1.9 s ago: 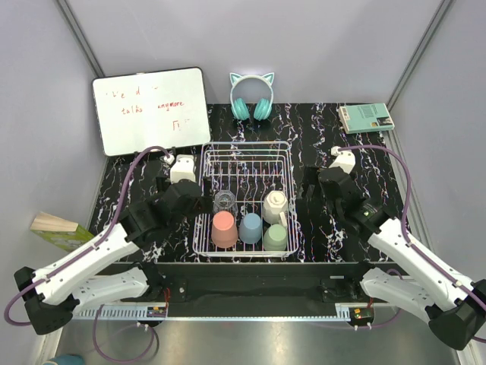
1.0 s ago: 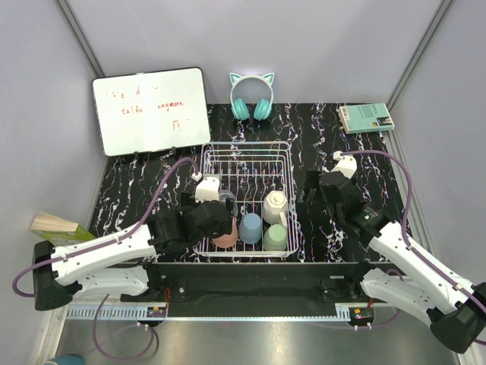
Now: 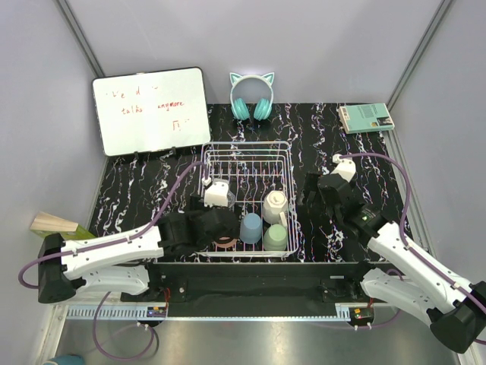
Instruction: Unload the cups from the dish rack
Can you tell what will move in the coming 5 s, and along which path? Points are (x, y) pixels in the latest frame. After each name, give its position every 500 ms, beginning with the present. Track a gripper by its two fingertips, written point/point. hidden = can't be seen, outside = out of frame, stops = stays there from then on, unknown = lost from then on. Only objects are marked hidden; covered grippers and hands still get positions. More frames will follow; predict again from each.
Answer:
pink cup: (224, 230) (224, 230) (223, 224) (242, 199) (267, 183) (288, 183) (292, 178) (311, 190) hidden (370, 144) (373, 155)
robot's left gripper: (209, 214)/(236, 220) (213, 219)/(236, 224) (213, 213)/(232, 218) (216, 182)/(236, 187) (243, 165)/(256, 169) (271, 172)/(278, 176) (276, 168)/(279, 169) (257, 181)/(272, 180) (203, 178)/(225, 169) (182, 194)/(207, 186) (181, 200)/(207, 193)
robot's right gripper: (302, 192)/(328, 197) (302, 193)/(328, 198) (303, 193)/(329, 198) (302, 192)/(326, 198) (306, 190)/(321, 193) (295, 188)/(307, 189) (293, 180)/(293, 180) (308, 191)/(308, 191) (342, 146)/(342, 146) (358, 138)/(358, 138) (369, 150)/(369, 150)

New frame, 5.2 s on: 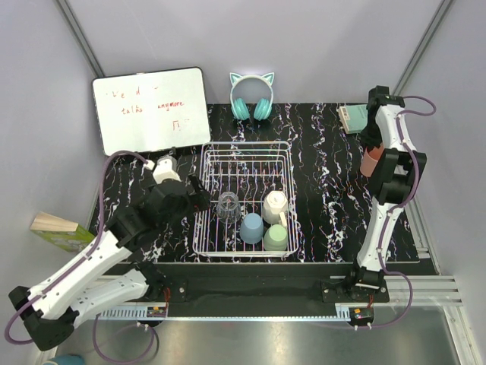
blue cup: (251, 228) (251, 228) (251, 228) (251, 228) (251, 228) (251, 228) (251, 228) (251, 228) (247, 198) (256, 191) (270, 192)
robot's left gripper: (183, 201)/(209, 194) (184, 201)/(211, 195) (183, 201)/(209, 195) (193, 204)/(221, 203) (224, 209)/(251, 217) (236, 209)/(263, 217) (244, 216)/(267, 224) (246, 216)/(263, 223) (233, 188)/(249, 193) (244, 180)/(253, 185) (257, 181)/(262, 186)
robot's right gripper: (368, 153)/(368, 153) (360, 157)/(366, 161) (369, 126)/(381, 136) (313, 137)/(330, 146) (305, 177)/(324, 184) (305, 188)/(324, 196) (305, 190)/(325, 198) (306, 192)/(324, 200) (303, 192)/(320, 199) (289, 192)/(296, 193) (282, 186)/(285, 186)

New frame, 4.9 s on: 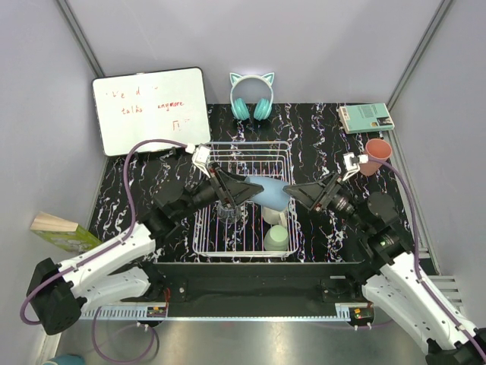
blue cup: (269, 192) (273, 192) (300, 187) (361, 126) (385, 127) (391, 136) (384, 142) (380, 149) (377, 154) hidden (377, 154)
robot's left gripper: (256, 181)/(262, 186) (262, 183)/(267, 187) (250, 181)/(263, 186) (219, 190)/(242, 185) (210, 201)/(235, 196) (210, 203)/(235, 199) (209, 206)/(234, 202) (209, 208)/(234, 204) (209, 208)/(234, 204) (244, 206)/(271, 213) (261, 223)/(287, 236)
robot's right gripper: (285, 187)/(288, 186) (269, 189)/(271, 190) (283, 191)/(284, 191) (356, 121)/(357, 122) (374, 114)/(375, 115) (385, 131)/(387, 132) (378, 135)/(379, 136) (372, 138)/(375, 141) (367, 127)/(372, 133) (321, 134)/(337, 145) (320, 173)/(336, 183)

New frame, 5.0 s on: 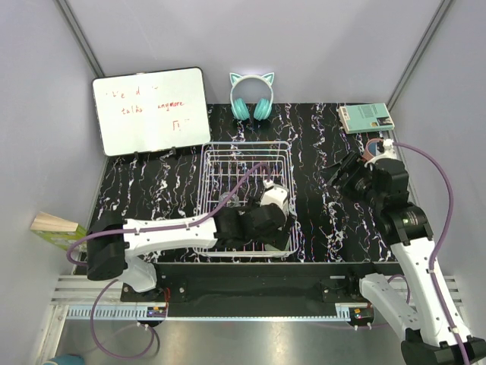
green cup: (276, 238) (276, 238) (271, 231) (255, 199) (247, 179) (257, 189) (257, 187) (260, 196) (298, 180) (367, 144) (381, 132)
robot's left gripper: (261, 223)/(286, 235) (266, 230)/(290, 243) (266, 225)/(284, 234) (223, 173)/(237, 178) (242, 173)/(244, 172) (253, 182)/(256, 183) (254, 183)/(257, 185) (252, 184)/(259, 187) (228, 174)/(243, 174) (209, 190)/(230, 186) (207, 195)/(228, 192)
robot's right gripper: (320, 171)/(336, 181) (319, 182)/(335, 192) (320, 183)/(335, 193) (308, 187)/(318, 194) (302, 182)/(305, 184) (273, 185)/(277, 188) (260, 182)/(262, 182) (262, 187)/(264, 187) (299, 175)/(299, 175) (367, 129)/(367, 129) (380, 108)/(380, 108)

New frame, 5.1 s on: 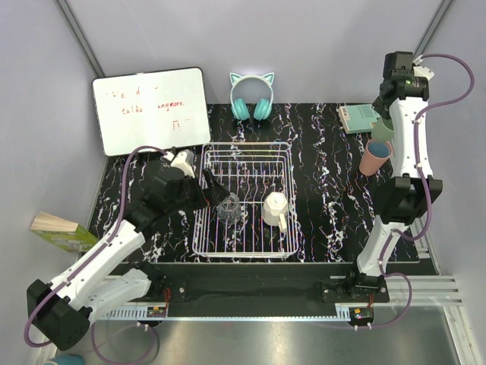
green cup: (384, 129) (381, 145) (383, 147) stops
clear glass cup: (228, 206) (228, 206) (228, 206) (228, 206) (228, 206) (228, 206) (228, 206) (229, 207) (235, 200) (247, 188) (260, 195)
robot's left gripper: (207, 196)/(228, 193) (207, 199)/(229, 195) (207, 200)/(229, 196) (208, 201)/(230, 197) (215, 197)/(238, 197) (220, 189)/(247, 192) (216, 196)/(242, 197) (221, 202)/(241, 203) (219, 200)/(238, 201) (236, 177)/(251, 179) (252, 184)/(259, 187)
robot's right gripper: (385, 116)/(385, 116) (380, 134)/(380, 134) (383, 133)/(383, 133) (379, 133)/(381, 135) (328, 103)/(345, 116) (302, 166)/(320, 174) (303, 178)/(320, 186) (302, 183)/(319, 191) (302, 183)/(318, 191) (294, 184)/(305, 190) (289, 183)/(293, 186)

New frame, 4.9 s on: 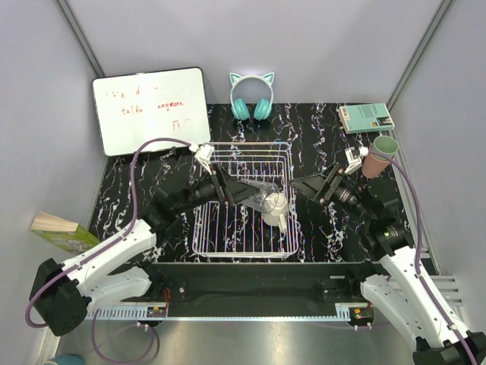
clear glass cup: (260, 195) (261, 193) (262, 191) (263, 193) (270, 193) (293, 190) (319, 171) (332, 157) (335, 161) (336, 168) (336, 170)
robot's left gripper: (251, 185)/(259, 188) (259, 181)/(263, 184) (258, 184)/(261, 187) (258, 187)/(261, 190) (258, 189)/(261, 192) (241, 179)/(256, 177) (222, 186)/(241, 181) (219, 196)/(238, 190) (218, 199)/(238, 193) (217, 202)/(238, 196) (218, 204)/(238, 198)
robot's right gripper: (290, 182)/(295, 185) (274, 188)/(278, 191) (261, 187)/(263, 187) (262, 183)/(265, 184) (263, 186)/(263, 186) (284, 187)/(284, 187) (322, 155)/(322, 155) (329, 145)/(329, 145) (332, 152)/(332, 152) (333, 160)/(333, 160) (330, 162)/(333, 163)

